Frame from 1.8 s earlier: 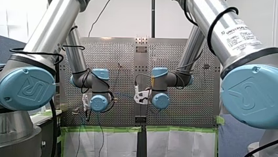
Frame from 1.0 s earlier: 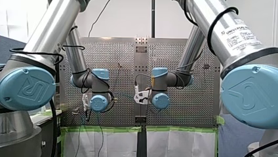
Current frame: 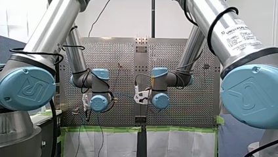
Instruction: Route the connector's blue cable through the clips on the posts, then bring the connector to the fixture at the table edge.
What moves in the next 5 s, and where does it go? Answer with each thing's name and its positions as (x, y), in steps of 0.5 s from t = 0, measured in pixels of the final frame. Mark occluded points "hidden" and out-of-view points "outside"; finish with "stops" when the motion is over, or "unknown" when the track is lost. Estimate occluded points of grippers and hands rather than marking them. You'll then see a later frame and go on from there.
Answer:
robot's left gripper: (109, 96) (109, 96) (109, 96) (109, 96) (109, 96) (109, 96) (109, 96) (109, 102) (109, 105) (109, 105) (112, 100)
robot's right gripper: (149, 93) (149, 93) (149, 93) (149, 93) (149, 93) (149, 93) (149, 92) (149, 92) (149, 93) (152, 102) (153, 113)

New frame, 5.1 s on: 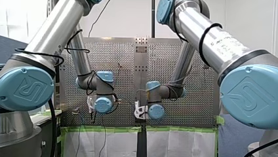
blue cable with connector: (104, 128) (106, 123) (105, 120) (104, 117) (105, 114) (105, 112) (105, 111) (104, 110) stops
robot's left gripper: (113, 97) (112, 90) (112, 86) (109, 78) (109, 74) (110, 70) (110, 68) stops
robot's right gripper: (151, 110) (146, 93) (145, 84) (145, 80) (145, 77) (146, 73) (146, 71) (148, 70) stops

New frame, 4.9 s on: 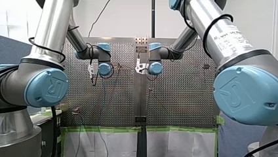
blue cable with connector: (103, 110) (103, 109) (103, 109) (103, 109) (105, 109) (108, 109) (111, 109) stops
robot's left gripper: (108, 67) (109, 65) (109, 65) (108, 66) (109, 69) (111, 69) (112, 69) (113, 69) (114, 65) stops

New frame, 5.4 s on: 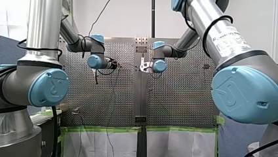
robot's left gripper: (115, 65) (115, 65) (123, 64) (130, 60) (136, 62) (131, 64) (126, 65) stops

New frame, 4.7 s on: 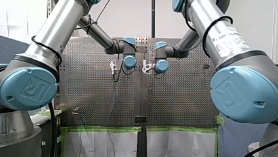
robot's left gripper: (128, 65) (128, 64) (127, 66) (127, 70) (127, 74) (128, 77) (131, 82) (132, 86) (133, 87) (135, 89) (136, 88)
robot's right gripper: (155, 71) (155, 71) (155, 71) (155, 73) (155, 75) (157, 75) (157, 78) (159, 81) (161, 82) (165, 84) (169, 88)

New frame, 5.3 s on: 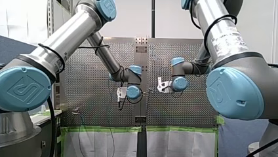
robot's left gripper: (137, 92) (138, 92) (139, 91) (140, 92) (140, 91) (141, 90) (142, 91) (142, 91) (141, 88) (140, 87) (138, 87)
robot's right gripper: (170, 89) (172, 88) (174, 87) (175, 87) (177, 87) (178, 87) (180, 88) (182, 88) (183, 87) stops

